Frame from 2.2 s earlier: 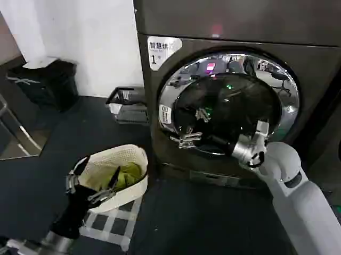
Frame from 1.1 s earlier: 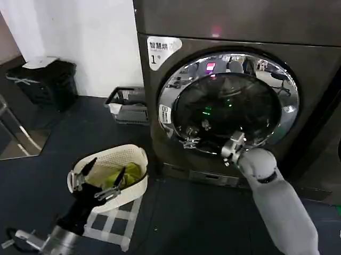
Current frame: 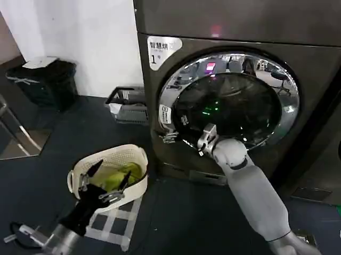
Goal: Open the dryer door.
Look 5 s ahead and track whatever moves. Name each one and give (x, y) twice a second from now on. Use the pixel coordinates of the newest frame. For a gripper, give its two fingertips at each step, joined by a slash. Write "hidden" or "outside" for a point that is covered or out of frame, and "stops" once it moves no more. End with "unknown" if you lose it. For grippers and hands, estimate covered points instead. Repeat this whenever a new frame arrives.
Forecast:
round chrome-rimmed dryer door: (229, 104) (228, 110) (228, 120) (231, 132) (237, 143) (245, 148) (246, 149) (265, 166) (299, 178) (317, 178) (328, 177)
left gripper: (103, 159)/(131, 171) (102, 156)/(127, 167) (96, 144)/(118, 154) (103, 132)/(122, 142) (122, 127)/(137, 139) (155, 139)/(167, 159) (184, 153)/(194, 176) (211, 166)/(222, 194) (245, 184)/(256, 218) (280, 180)/(295, 216) (312, 183)/(329, 219)
right gripper: (169, 114)/(153, 130) (169, 122)/(153, 145) (172, 141)/(162, 175) (180, 165)/(177, 208) (195, 184)/(196, 232) (229, 183)/(229, 227) (285, 164)/(281, 196) outside outside outside outside

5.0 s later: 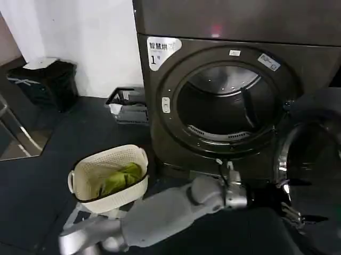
round chrome-rimmed dryer door: (328, 177) (336, 176) stops
left gripper: (312, 183)/(329, 219) (324, 181)/(340, 215) (320, 172)/(340, 205) (317, 163)/(340, 195) (313, 155)/(339, 185) (299, 146)/(325, 176) (253, 145)/(274, 173) (200, 145)/(214, 172) (155, 155)/(164, 183) (108, 165)/(116, 192) (85, 169)/(87, 196)

